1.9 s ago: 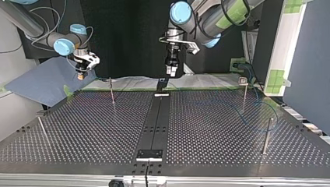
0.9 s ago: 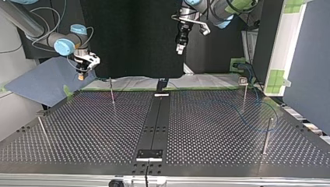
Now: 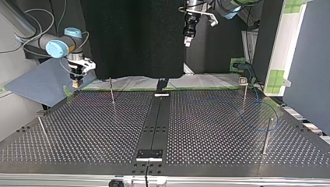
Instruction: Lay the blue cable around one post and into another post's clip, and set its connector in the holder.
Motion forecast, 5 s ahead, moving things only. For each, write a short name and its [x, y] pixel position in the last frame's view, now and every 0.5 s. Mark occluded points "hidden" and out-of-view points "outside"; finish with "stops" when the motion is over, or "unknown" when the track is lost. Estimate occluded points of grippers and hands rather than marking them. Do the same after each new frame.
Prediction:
blue cable: [204, 101] [200, 100] [193, 101] [187, 99] [181, 97] [176, 95] stops
robot's right gripper: [78, 83] [76, 93] [64, 100] [48, 103] [45, 98] [38, 99] [39, 103] [48, 106] [48, 107] [43, 108] [42, 108]

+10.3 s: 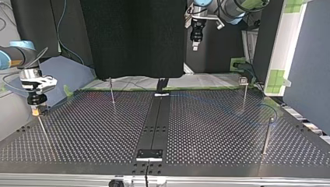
robot's left gripper: [194, 48] [195, 48] [195, 48] [195, 48] [201, 51] [204, 50] stops

